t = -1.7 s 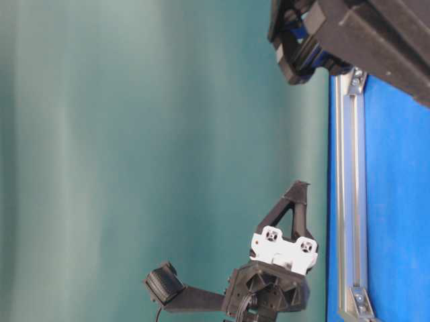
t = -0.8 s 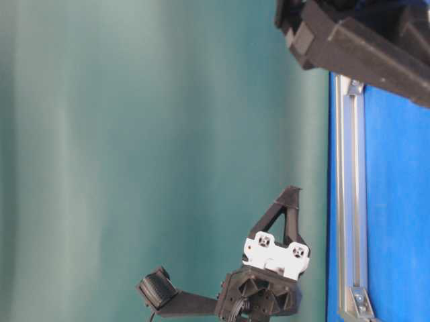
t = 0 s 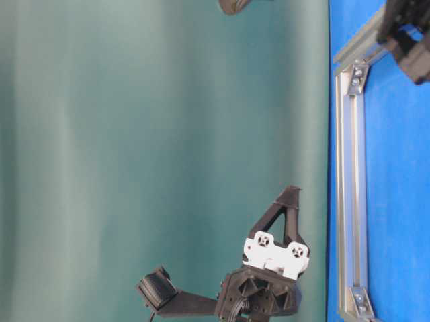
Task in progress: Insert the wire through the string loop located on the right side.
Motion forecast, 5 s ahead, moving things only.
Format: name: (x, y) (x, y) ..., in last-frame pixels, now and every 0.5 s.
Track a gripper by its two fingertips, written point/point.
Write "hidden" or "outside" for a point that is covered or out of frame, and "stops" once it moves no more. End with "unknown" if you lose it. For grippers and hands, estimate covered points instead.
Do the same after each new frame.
left gripper: (297, 188)/(294, 186) (297, 188)/(294, 186) (296, 188)/(293, 186) (291, 187)/(287, 186) (289, 187)/(286, 186) (288, 187)/(285, 186) (289, 187)/(285, 185) (289, 187)/(286, 185) (288, 187)/(285, 185) (286, 186)/(283, 184) (284, 185)/(281, 184)

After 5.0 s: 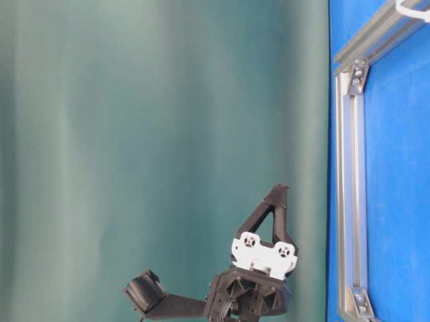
left gripper: (284, 185)/(281, 184) (285, 185)/(282, 183) (285, 184)/(282, 183) (283, 182)/(280, 180) (283, 182)/(280, 180) (283, 182)/(280, 180) (283, 181)/(280, 180) (284, 181)/(280, 180) (284, 181)/(280, 179) (288, 175)/(284, 174) (320, 166)/(314, 164)

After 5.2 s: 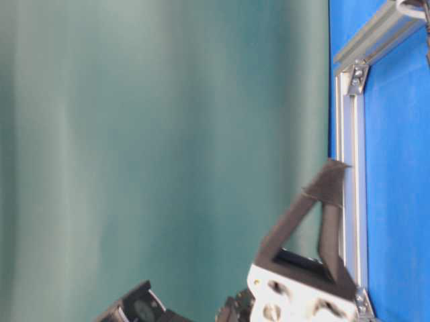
black wire: (428, 30) (428, 30) (428, 30) (428, 30) (428, 29) (428, 27) (428, 25) (429, 24) (429, 24) (429, 23) (429, 20)
left gripper: (341, 163)/(335, 160) (344, 132)/(337, 129) (337, 57)/(331, 55) (346, 43)/(339, 41) (380, 38)/(374, 37) (420, 30)/(415, 30) (429, 37)/(428, 39) (429, 44)/(429, 47) (429, 44)/(429, 47) (429, 40)/(429, 44) (429, 36)/(429, 37)

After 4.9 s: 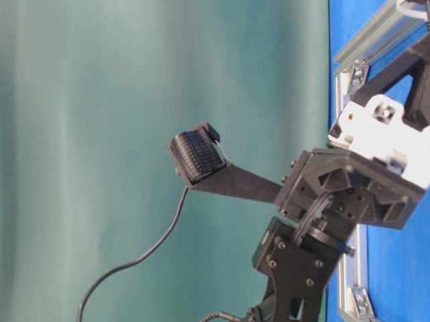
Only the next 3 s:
black wire: (429, 20) (429, 20) hidden (404, 118) hidden hidden hidden
left gripper: (429, 36)/(429, 37) (429, 36)/(429, 37) (429, 59)/(429, 60) (418, 175)/(414, 174) outside outside outside
right gripper: outside (415, 11)/(418, 0) (415, 12)/(418, 0) (414, 12)/(416, 0) (406, 15)/(410, 0) (398, 20)/(404, 0) (396, 22)/(402, 0)

